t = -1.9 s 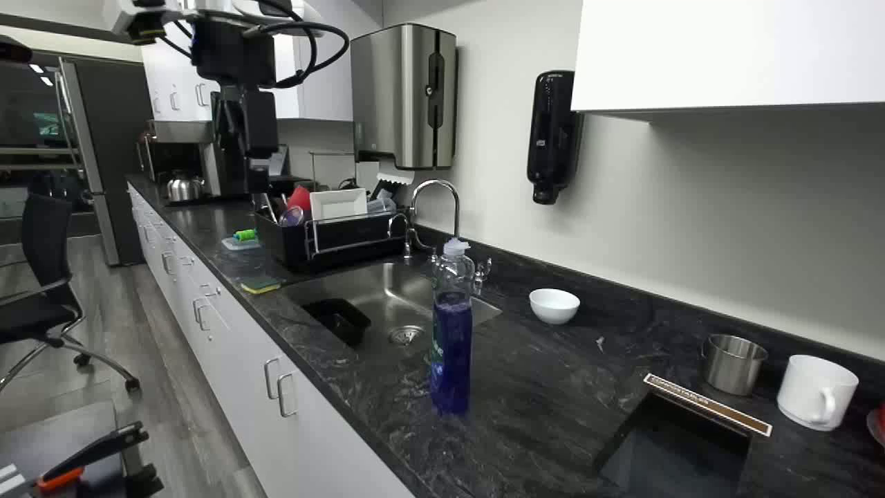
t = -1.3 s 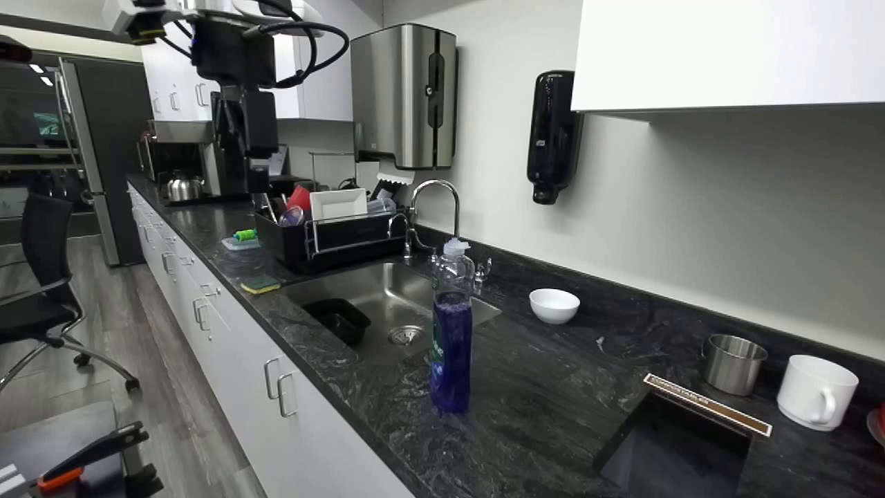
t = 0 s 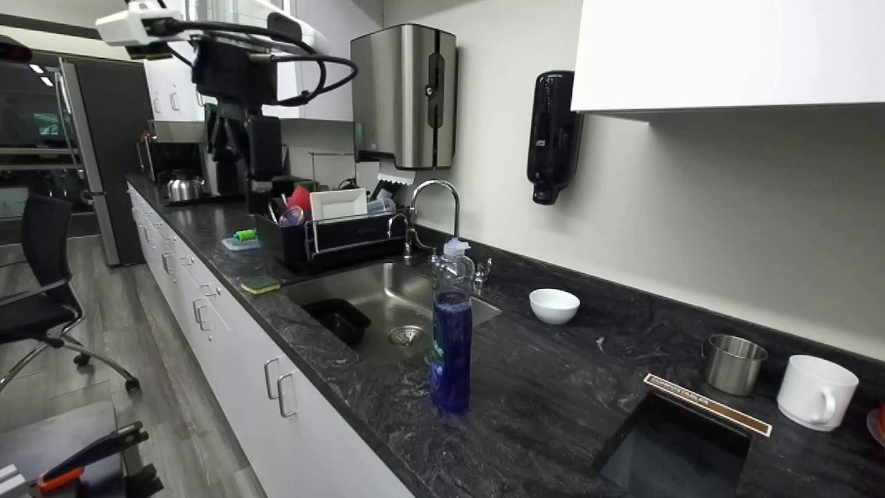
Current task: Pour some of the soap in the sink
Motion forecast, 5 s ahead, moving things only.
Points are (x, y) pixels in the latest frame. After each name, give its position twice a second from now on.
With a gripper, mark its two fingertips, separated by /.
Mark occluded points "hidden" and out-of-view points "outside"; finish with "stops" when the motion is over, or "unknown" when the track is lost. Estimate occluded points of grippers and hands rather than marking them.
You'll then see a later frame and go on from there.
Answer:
gripper: (263, 211)/(232, 194) (286, 233)/(241, 210) (337, 259)/(285, 236) (372, 271)/(314, 247) (405, 262)/(340, 241) (423, 277)/(353, 257) (427, 279)/(358, 258) (427, 279)/(358, 258) (429, 276)/(357, 262) (444, 302)/(371, 294) (470, 307)/(401, 305)

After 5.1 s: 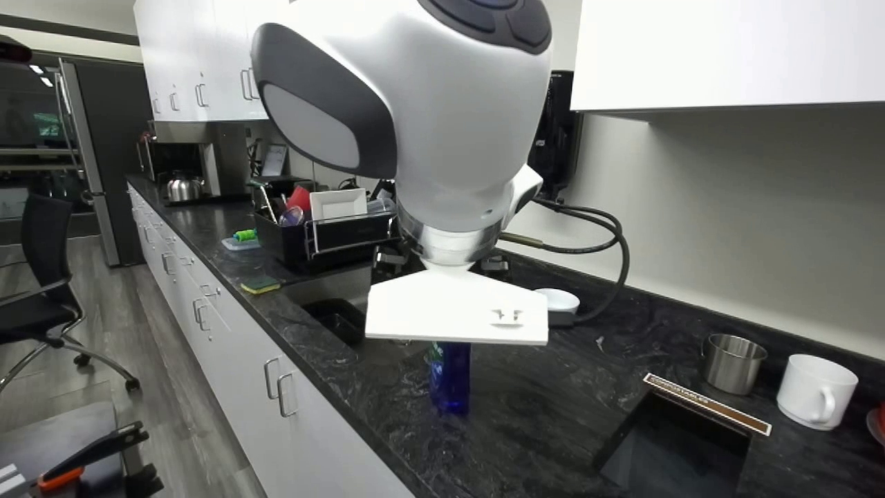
gripper: (473, 308)/(404, 306) (483, 317)/(417, 315) (490, 321)/(426, 318) (485, 320)/(424, 319) (481, 315)/(423, 315) (483, 315)/(424, 315) (474, 337)/(415, 339) (467, 338)/(409, 344) (476, 332)/(420, 339) (482, 321)/(430, 330) (485, 326)/(433, 335)

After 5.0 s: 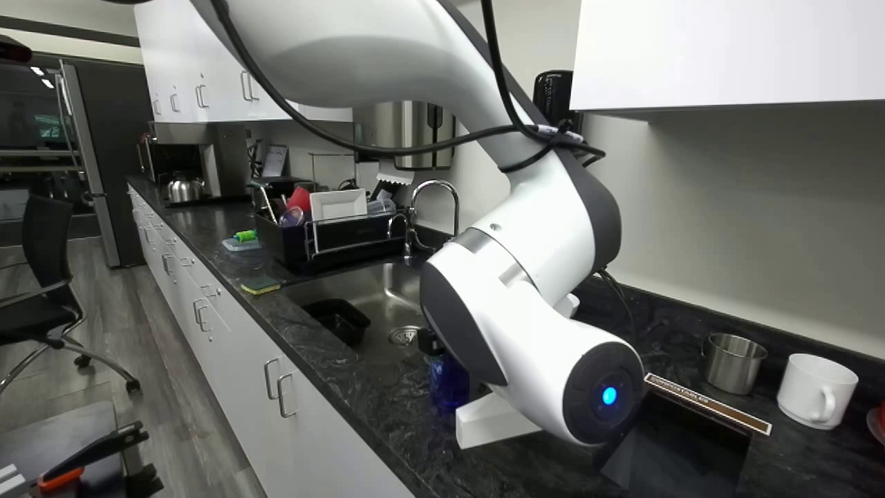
blue dish soap bottle: (451, 332) (451, 332) (451, 332) (449, 331) (439, 324) (423, 315) (412, 312) stops
gripper: (485, 326)/(433, 335) (476, 349)/(424, 356) (475, 349)/(424, 356) (463, 349)/(434, 353) (454, 346)/(434, 349) (432, 334)/(414, 339) (424, 331)/(406, 337) (427, 331)/(410, 337) (428, 329)/(410, 333) stops

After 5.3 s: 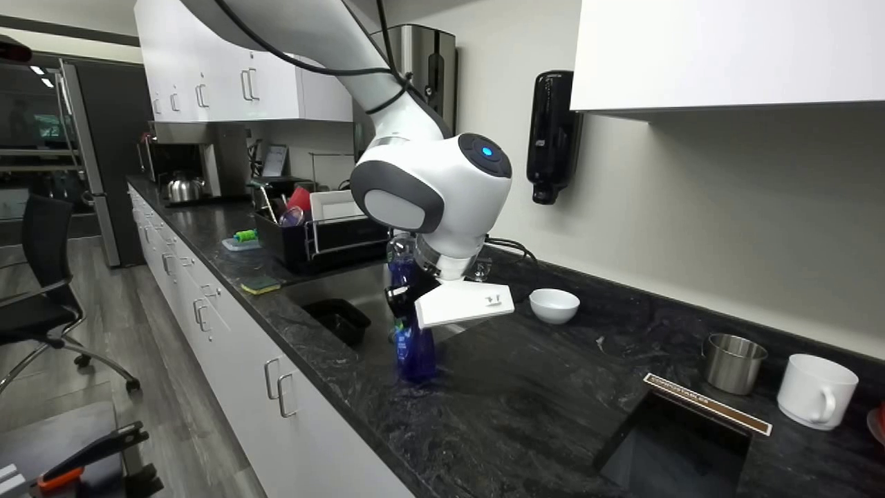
blue dish soap bottle: (408, 308) (400, 332) (398, 340) (408, 346) (419, 355) (427, 362) (431, 364) stops
gripper: (425, 320)/(407, 324) (409, 329)/(392, 333) (410, 330)/(394, 334) (420, 335)/(402, 339) (435, 345)/(418, 350) (445, 351)/(428, 357) (448, 354)/(431, 360) (448, 354)/(431, 361) (448, 354)/(431, 361) (449, 355)/(428, 363) (455, 361)/(412, 378)

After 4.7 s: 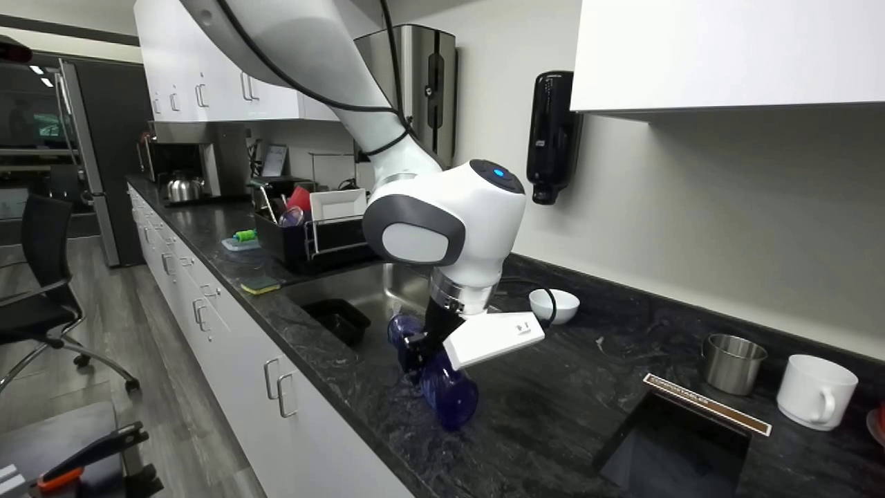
blue dish soap bottle: (431, 371) (431, 371) (428, 372) (424, 373) (420, 375) (416, 376) (415, 380) (416, 386) (420, 382) (426, 373) (434, 363)
gripper: (451, 366)/(418, 379) (454, 359)/(410, 376) (441, 348)/(399, 365) (429, 345)/(388, 362) (423, 353)/(383, 368) (420, 355)/(379, 369) (412, 360)/(374, 373) (409, 360)/(379, 370) (409, 355)/(382, 364) (423, 338)/(397, 342) (436, 325)/(409, 327)

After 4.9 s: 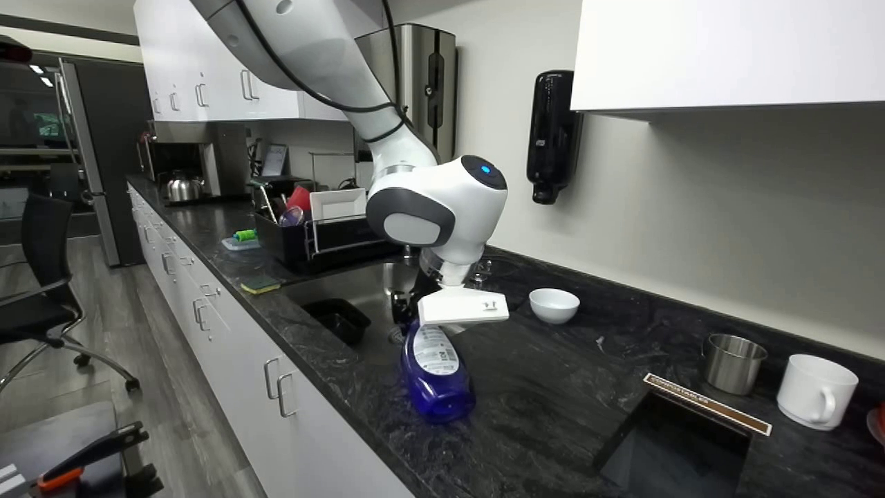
blue dish soap bottle: (433, 365) (438, 357) (445, 354) (452, 353) (454, 349) (455, 344) (456, 337) (456, 330) (455, 326) stops
gripper: (433, 328)/(407, 331) (442, 318)/(415, 319) (445, 313)/(418, 319) (450, 310)/(424, 317) (459, 305)/(431, 309) (460, 301)/(433, 304) (463, 296)/(435, 297) (468, 290)/(440, 291) (470, 285)/(441, 285) (469, 280)/(440, 280) (467, 279)/(436, 280)

